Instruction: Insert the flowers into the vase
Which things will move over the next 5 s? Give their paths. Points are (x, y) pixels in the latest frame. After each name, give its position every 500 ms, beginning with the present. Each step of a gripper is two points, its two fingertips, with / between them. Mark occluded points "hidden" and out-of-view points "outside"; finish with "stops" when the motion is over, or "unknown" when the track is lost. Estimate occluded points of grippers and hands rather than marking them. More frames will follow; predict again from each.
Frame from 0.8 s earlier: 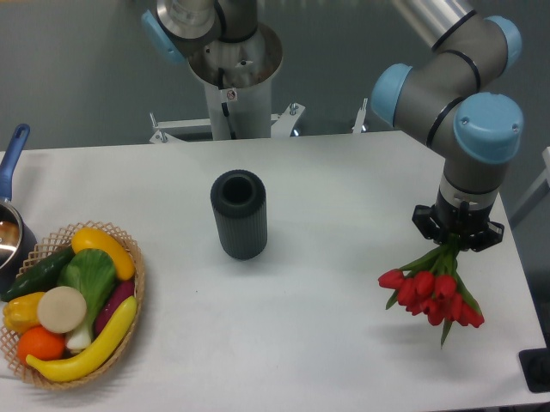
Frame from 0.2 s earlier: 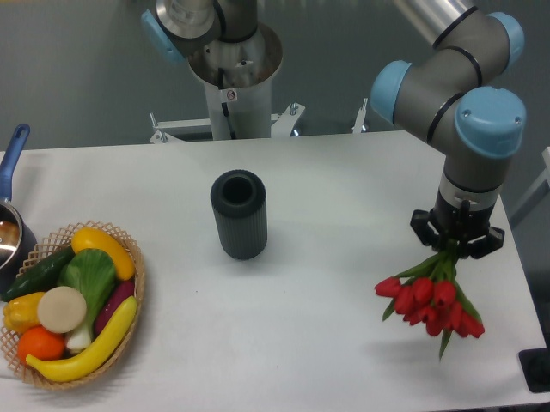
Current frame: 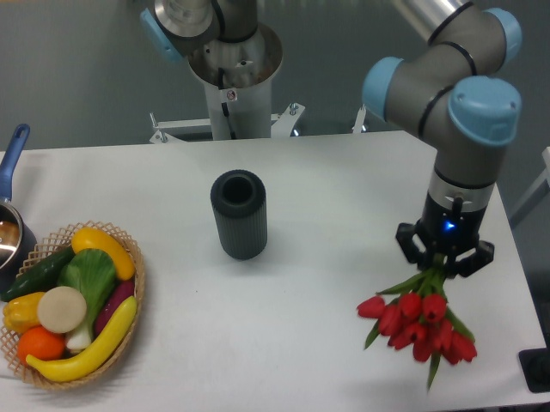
red tulip bouquet: (420, 318) (346, 345) (234, 248) (213, 162) (219, 122) (215, 127) (212, 145) (213, 165) (222, 170) (232, 171) (240, 175)
gripper: (429, 279)/(429, 279) (357, 323)/(357, 323) (229, 264)/(229, 264) (210, 187)/(210, 187) (221, 145)/(221, 145) (217, 157)/(217, 157) (212, 168)/(212, 168) (216, 195)/(215, 194) (245, 205)/(208, 172) (252, 201)/(212, 169) (261, 189)/(220, 160)

